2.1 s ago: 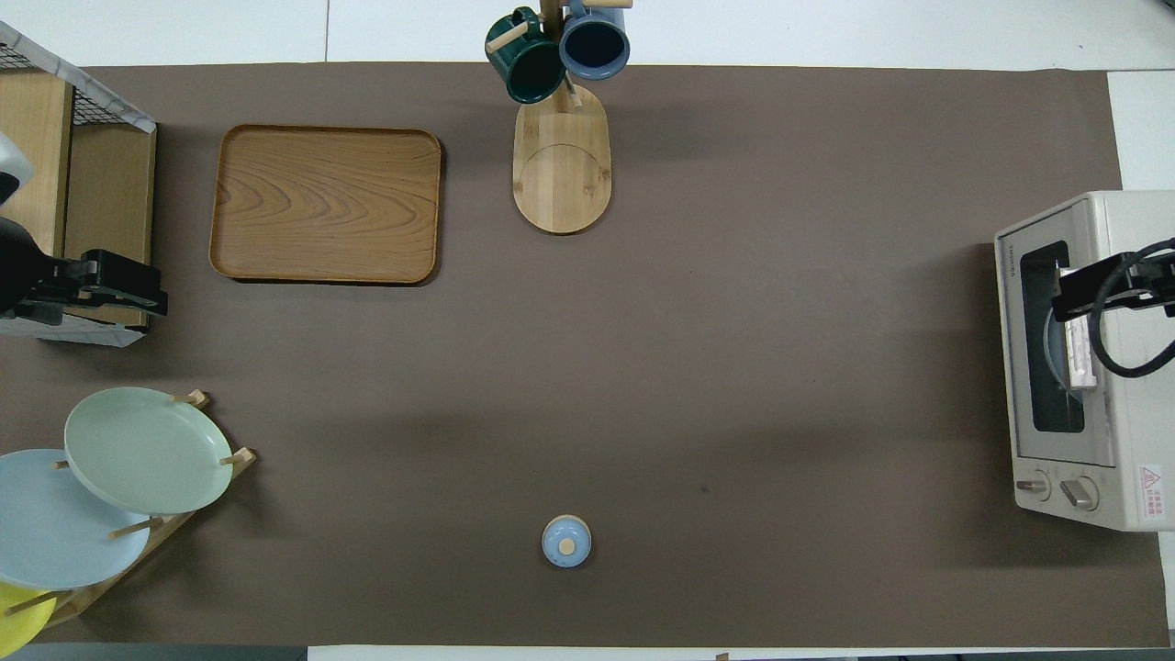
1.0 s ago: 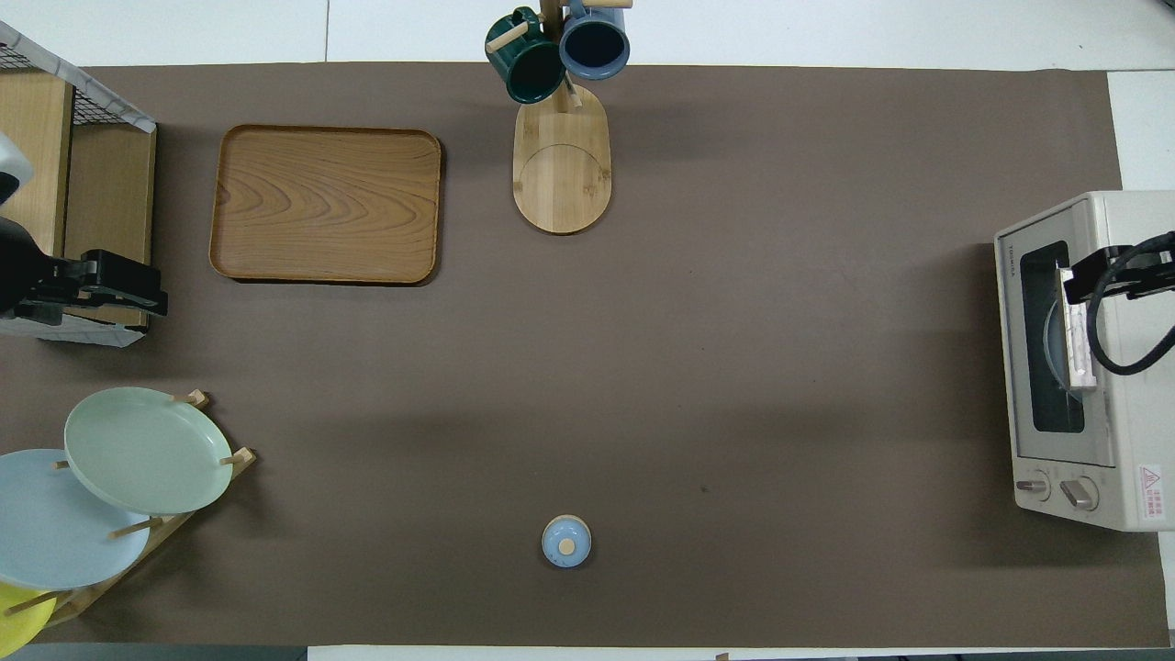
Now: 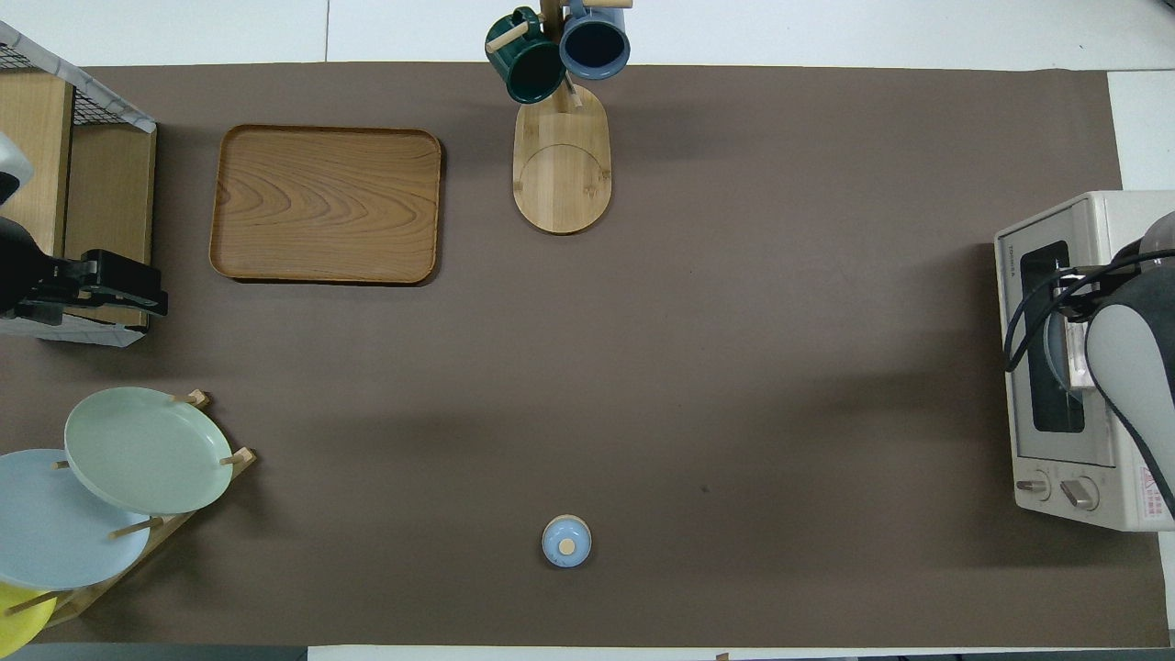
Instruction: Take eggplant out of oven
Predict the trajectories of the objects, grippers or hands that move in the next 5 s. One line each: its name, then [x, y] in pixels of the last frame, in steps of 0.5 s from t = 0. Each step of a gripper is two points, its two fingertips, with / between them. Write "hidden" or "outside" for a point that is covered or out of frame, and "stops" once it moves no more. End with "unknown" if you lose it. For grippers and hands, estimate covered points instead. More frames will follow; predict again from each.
oven door with glass window: [1056, 332] [1053, 333] [1017, 336] [979, 340] [955, 345] stops
light blue plate: [1107, 345] [1107, 345] hidden hidden hidden hidden hidden hidden [1043, 343] [1035, 341] [1029, 338]
robot's right gripper: [1075, 313]/[1074, 313] [1067, 321]/[1066, 321] [1009, 323]/[1008, 323] [922, 329]/[922, 329] [881, 334]/[881, 334] [875, 336]/[875, 336] [886, 330]/[875, 329] [965, 353]/[925, 350] [988, 356]/[953, 359] [990, 354]/[958, 360] [976, 358]/[975, 358]

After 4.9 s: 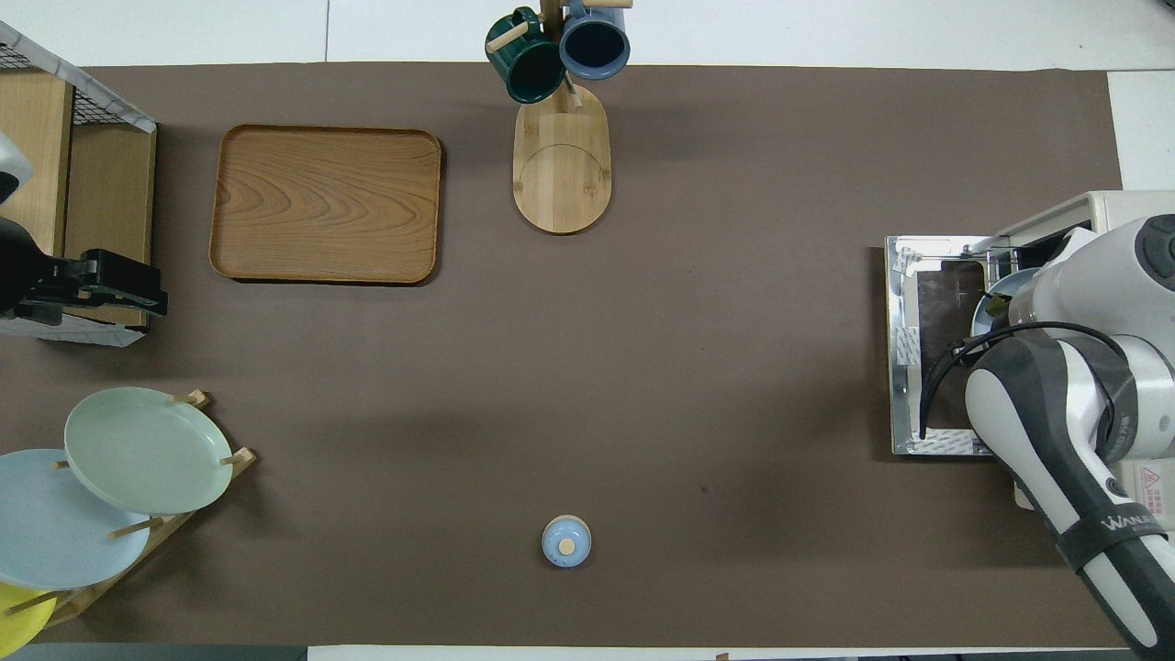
light blue plate: [1032, 340] [1011, 328] [918, 321] [743, 340] [617, 343] [587, 368] stops
dark purple eggplant: hidden hidden hidden [755, 342] [630, 342] [599, 366] stops
robot's left gripper: [155, 301]/[54, 311] [150, 300]/[50, 311] [135, 297]/[35, 310] [134, 292]/[33, 305] [122, 285]/[22, 299] [122, 282]/[22, 297] [122, 279]/[21, 294] [122, 279]/[21, 294] [155, 269]/[59, 302] [381, 263]/[315, 324] [531, 289]/[499, 358]
robot's right gripper: [975, 358]/[974, 359] [953, 351]/[952, 352] [835, 347]/[834, 348] [648, 353]/[646, 354] [548, 343]/[547, 343] [511, 380]/[510, 380] [510, 377]/[509, 377] [531, 354]/[509, 352] [733, 301]/[729, 301] [836, 352]/[836, 352] [865, 357]/[864, 357]

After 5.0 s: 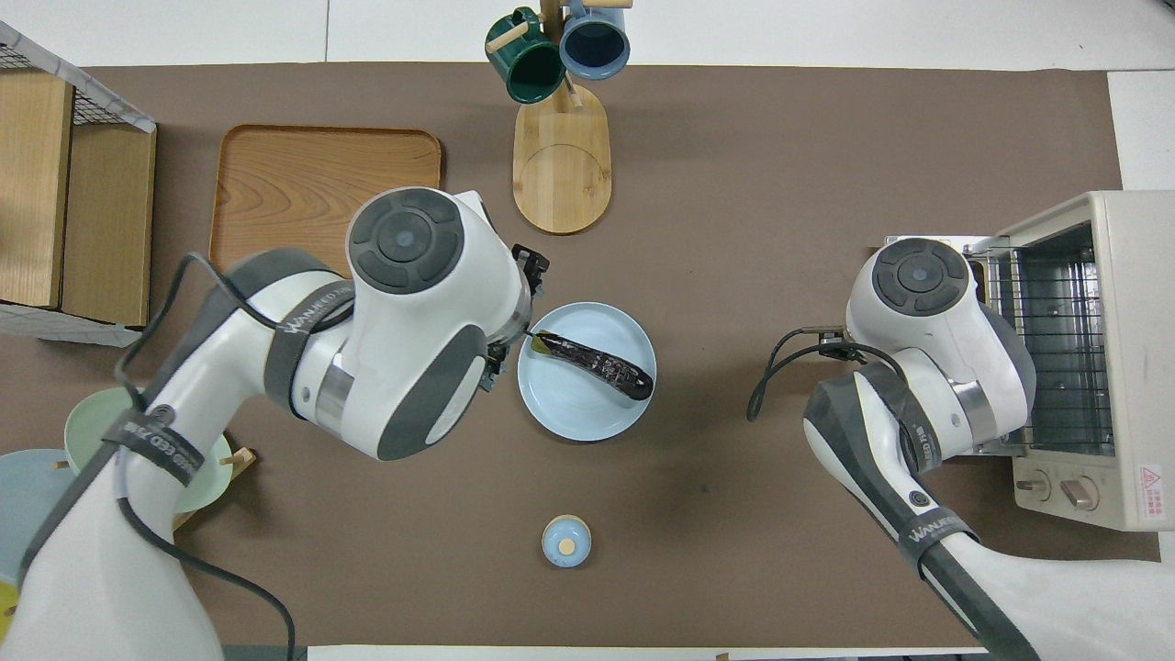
oven door with glass window: [951, 345] [951, 345] [951, 345] [953, 345] [983, 340] [1031, 335] [1056, 332] stops
dark purple eggplant: [593, 364] [593, 364] [593, 364] [593, 364] [550, 326] [442, 260] [329, 214] [300, 187] [316, 175] [324, 177] [329, 178]
robot's left gripper: [531, 289]/[499, 358] [601, 325]/[584, 389] [618, 339]/[603, 402] [619, 357]/[610, 398] [590, 319]/[582, 346] [459, 255]/[436, 278] [341, 224]/[312, 236] [324, 202]/[297, 208] [334, 188]/[308, 192] [339, 182]/[288, 189] [249, 157]/[174, 172]
robot's right gripper: [865, 357]/[864, 357] [877, 354]/[877, 354] [879, 355]/[878, 355] [880, 353]/[879, 353] [936, 340]/[936, 340] [1041, 335]/[1040, 335] [1084, 346]/[1083, 347] [1129, 333]/[1115, 335] [1161, 332]/[1065, 341] [1148, 324]/[1045, 330] [1164, 312]/[1060, 317]

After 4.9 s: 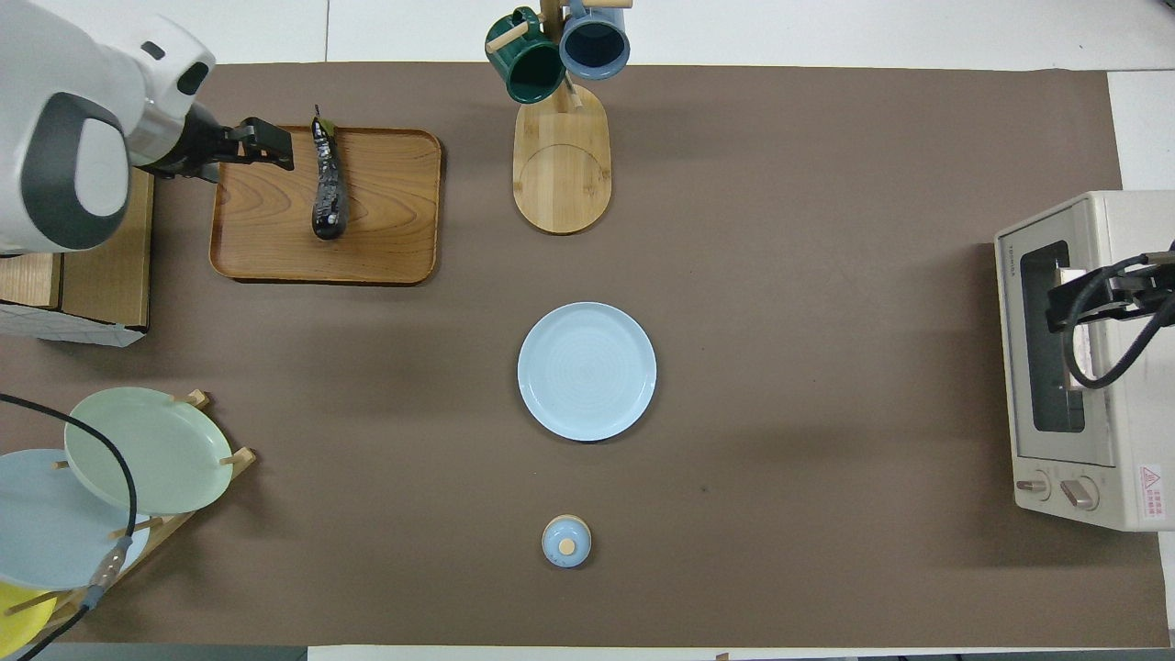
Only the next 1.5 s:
robot's left gripper: [281, 157]/[211, 170] [184, 204]/[94, 221] [178, 284]/[84, 301] [168, 312]/[71, 327]

